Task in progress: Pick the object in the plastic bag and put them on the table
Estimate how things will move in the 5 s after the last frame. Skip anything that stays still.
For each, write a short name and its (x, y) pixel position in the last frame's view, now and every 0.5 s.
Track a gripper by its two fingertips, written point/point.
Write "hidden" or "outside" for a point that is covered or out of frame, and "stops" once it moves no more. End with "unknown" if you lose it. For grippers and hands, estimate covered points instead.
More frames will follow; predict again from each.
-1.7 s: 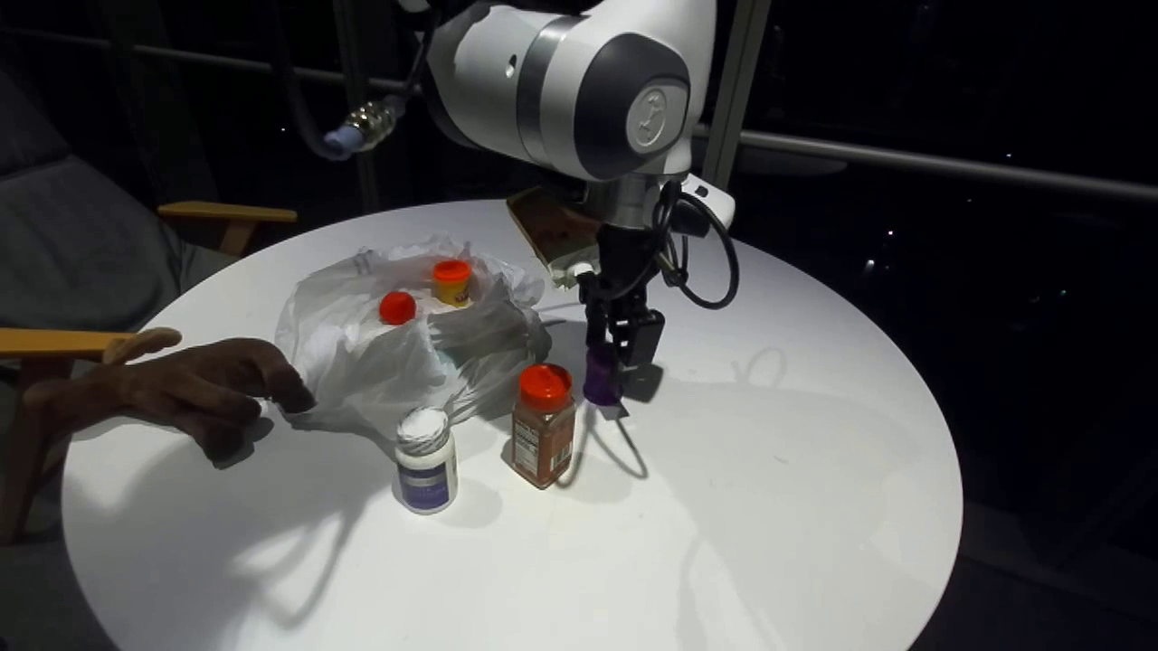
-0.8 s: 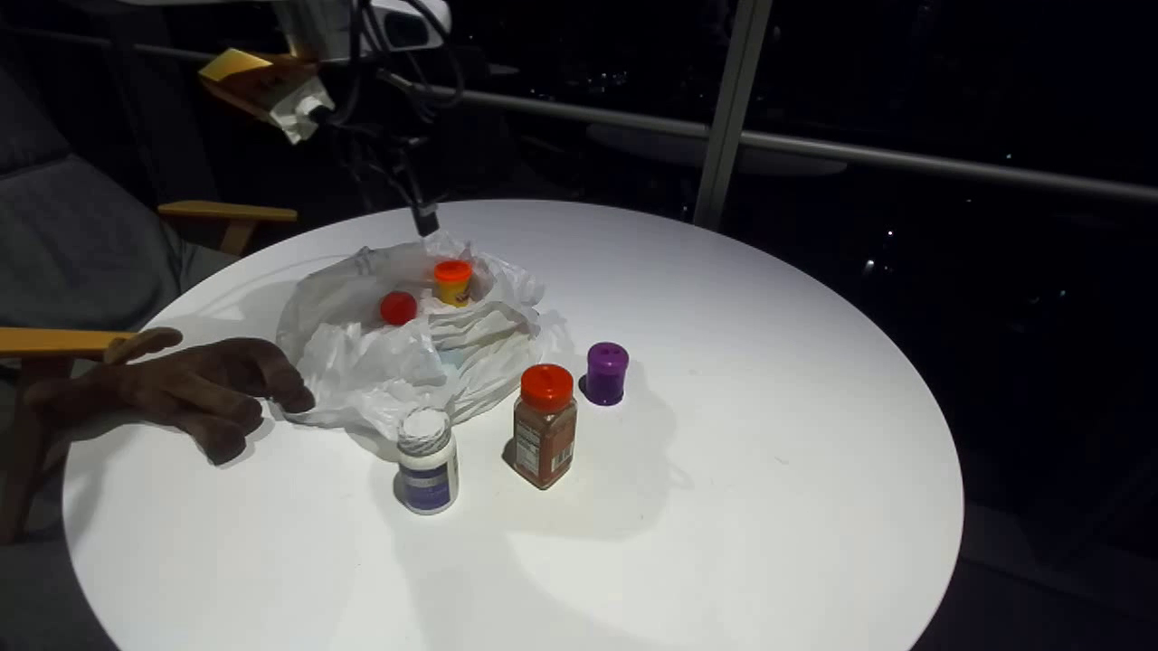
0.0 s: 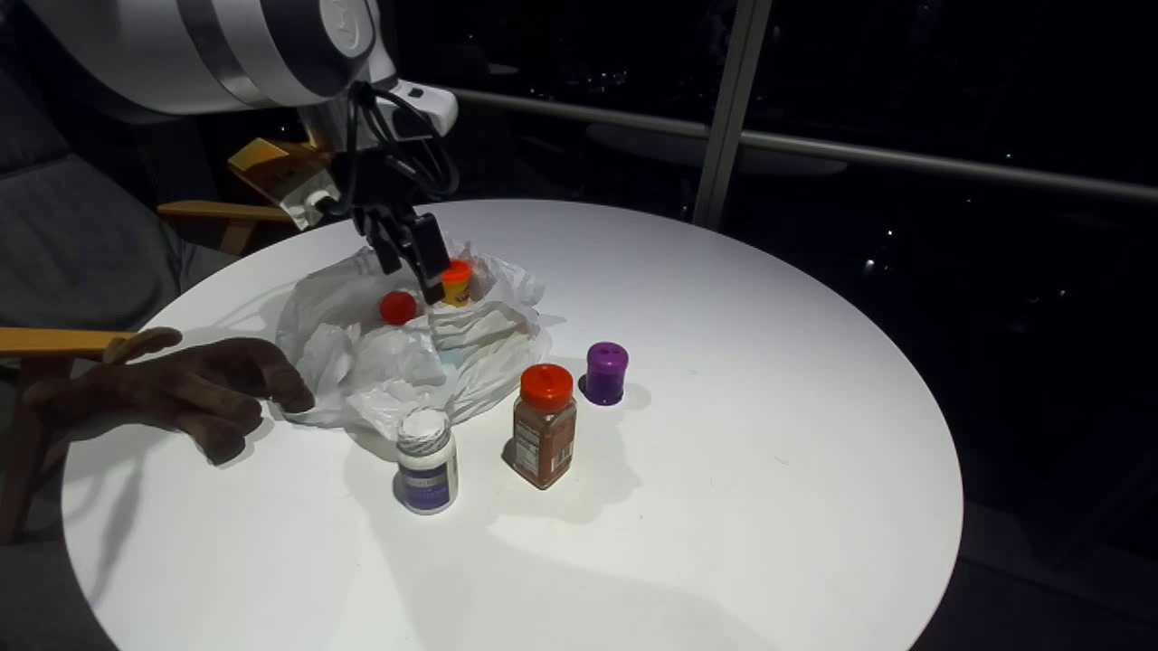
yellow play-dough tub: hidden hidden hidden hidden hidden hidden (418, 157) (518, 227) (586, 385) (615, 470) (632, 484)
gripper: (434, 298)/(392, 271) (461, 320)/(423, 292) (469, 347)/(435, 318) (458, 355)/(434, 337) (448, 344)/(434, 334) (393, 232)/(378, 223) (437, 153)/(423, 143) (544, 218)/(529, 203) (608, 411)/(592, 385) (649, 484)/(629, 460) (690, 475)/(643, 420)

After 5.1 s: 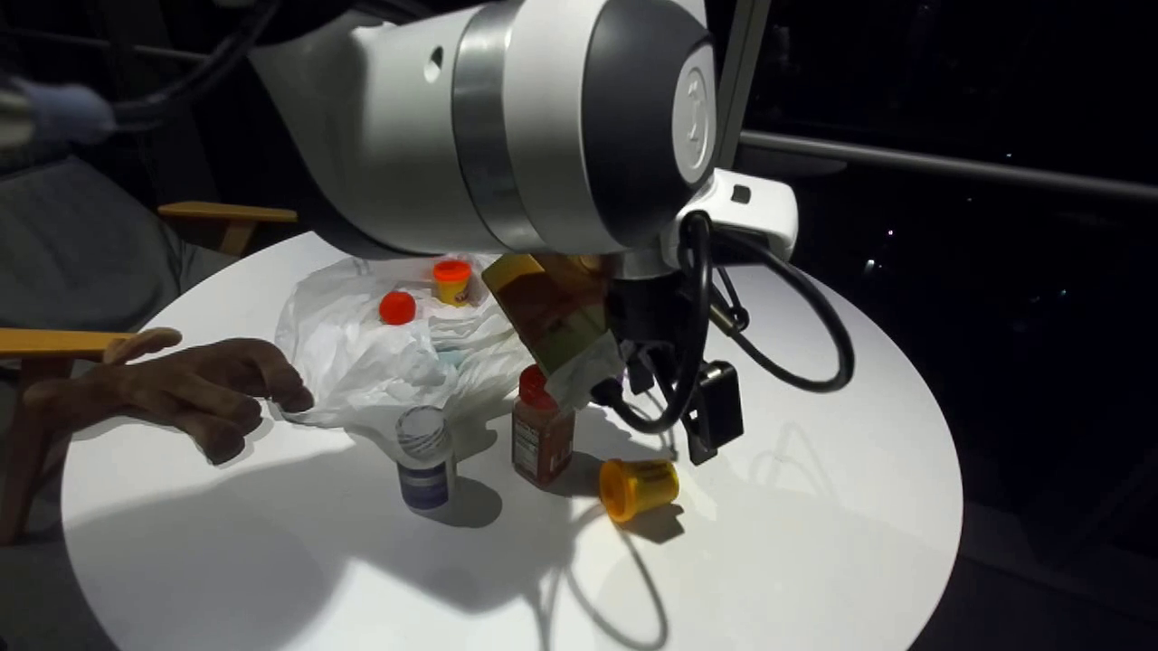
gripper: (701, 455)/(644, 394) (602, 286)/(543, 248) (364, 212)/(305, 196) (348, 258)/(290, 256) (414, 310)/(351, 303) (429, 335)/(355, 338) (447, 322)/(369, 334) (466, 313)/(385, 326) (442, 323)/(355, 335) (445, 345)/(358, 357) (448, 339)/(364, 354)

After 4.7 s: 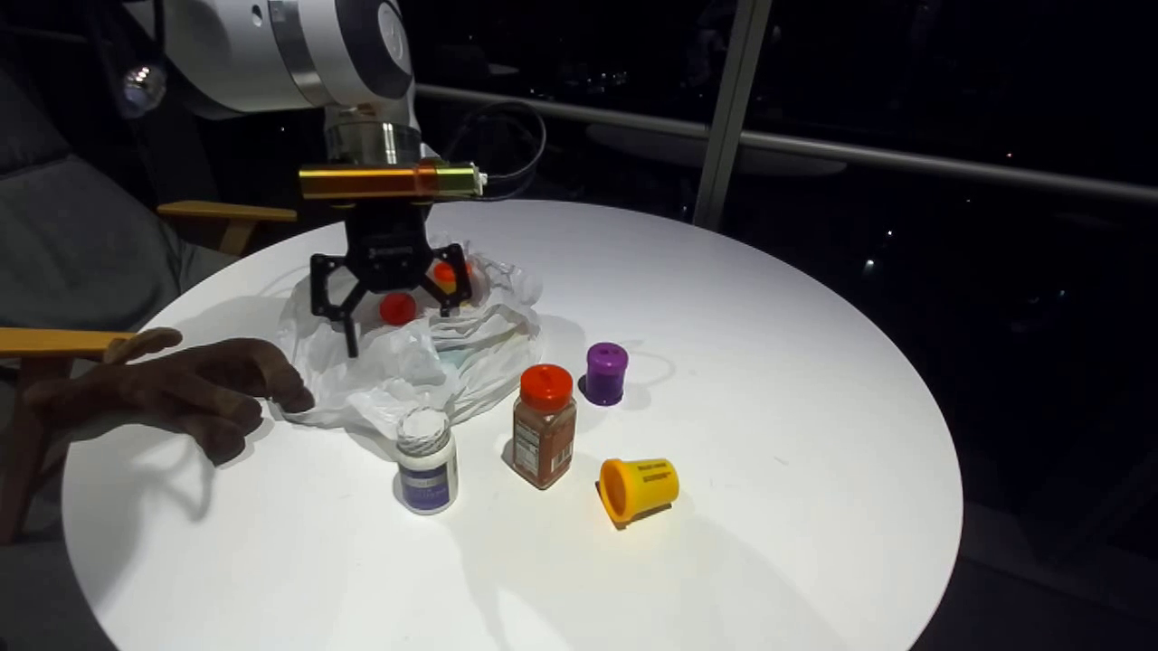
green tub with teal lid: hidden hidden hidden hidden hidden hidden hidden (343, 245) (351, 215) (444, 334) (452, 512)
gripper: (446, 342)/(361, 355) (449, 337)/(366, 354) (459, 333)/(377, 352) (478, 337)/(397, 355) (482, 353)/(401, 370) (469, 370)/(428, 378) (407, 322)/(365, 326) (372, 243)/(327, 247) (387, 209)/(338, 219) (488, 317)/(431, 326) (497, 533)/(441, 519)

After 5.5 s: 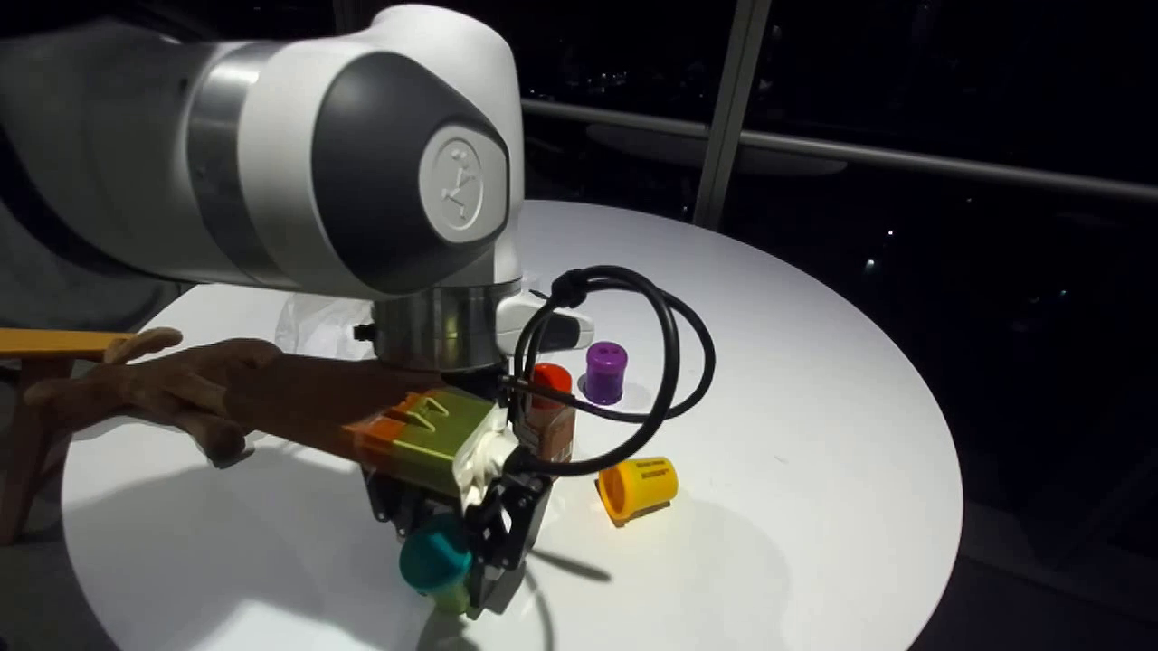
gripper: (480, 595)/(429, 576) (528, 513)/(428, 487) (507, 386)/(396, 381) (302, 208)/(216, 210) (360, 216)/(296, 209) (407, 294)/(352, 282) (392, 314)/(340, 299) (424, 305)/(374, 295) (424, 299)/(379, 283) (439, 280)/(407, 256) (425, 299)/(399, 277)

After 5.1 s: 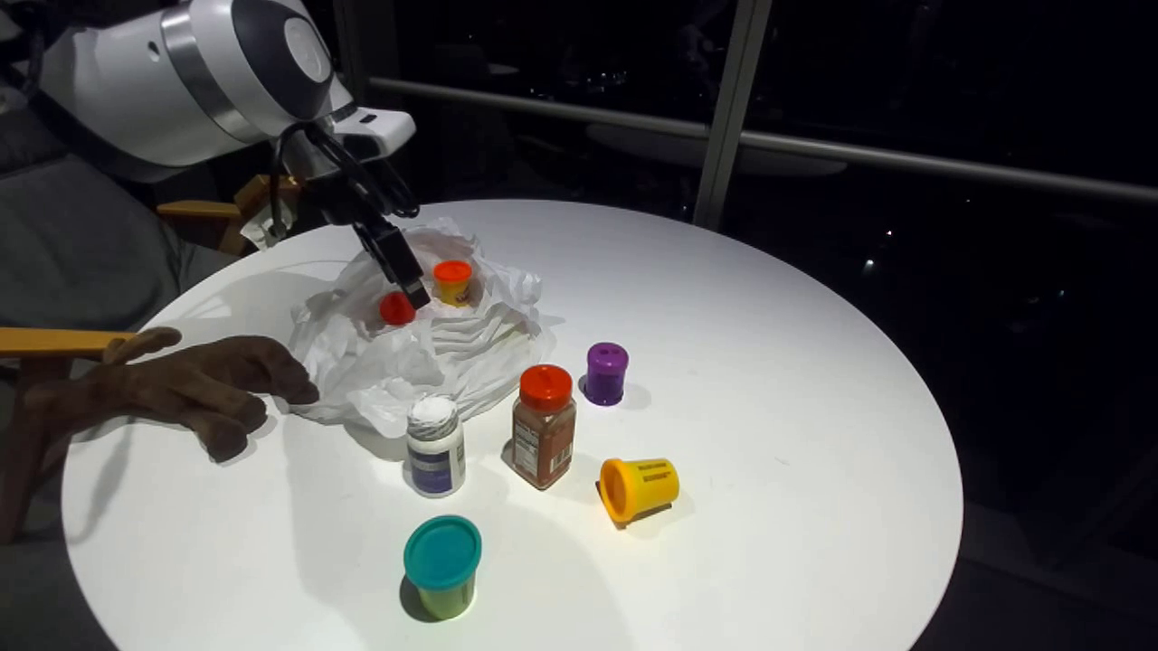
red toy tomato: (398, 309) (398, 309) (398, 309) (395, 308) (390, 309) (363, 264) (326, 244) (327, 356) (344, 439) (328, 477) (329, 483)
gripper: (422, 302)/(397, 280) (420, 311)/(401, 282) (412, 317)/(396, 286) (408, 307)/(402, 292) (402, 307)/(397, 293) (378, 268)/(371, 253) (344, 241)/(336, 223) (348, 351)/(342, 328) (367, 437)/(359, 411) (351, 474)/(341, 449) (367, 442)/(337, 391)

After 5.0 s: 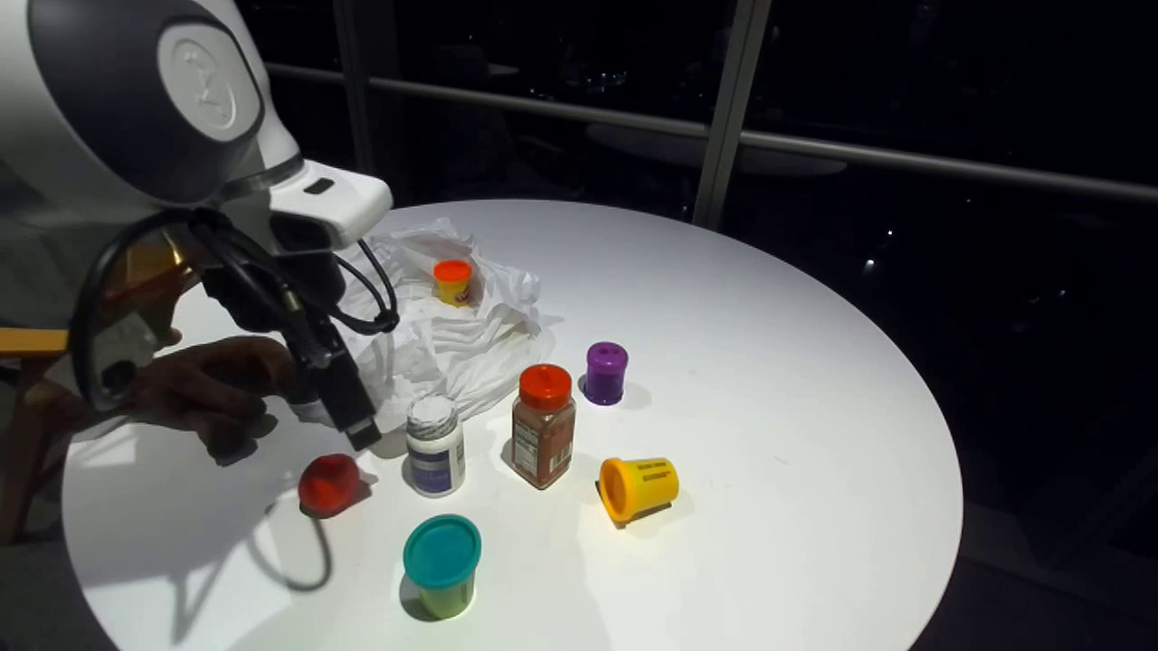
gripper: (367, 442)/(337, 391) (328, 302)/(283, 270) (346, 251)/(297, 227) (410, 256)/(365, 234) (436, 260)/(392, 243) (454, 269)/(411, 254) (468, 272)/(427, 256) (460, 273)/(444, 266) (456, 272)/(443, 266) (463, 270)/(425, 255) (467, 280)/(427, 263)

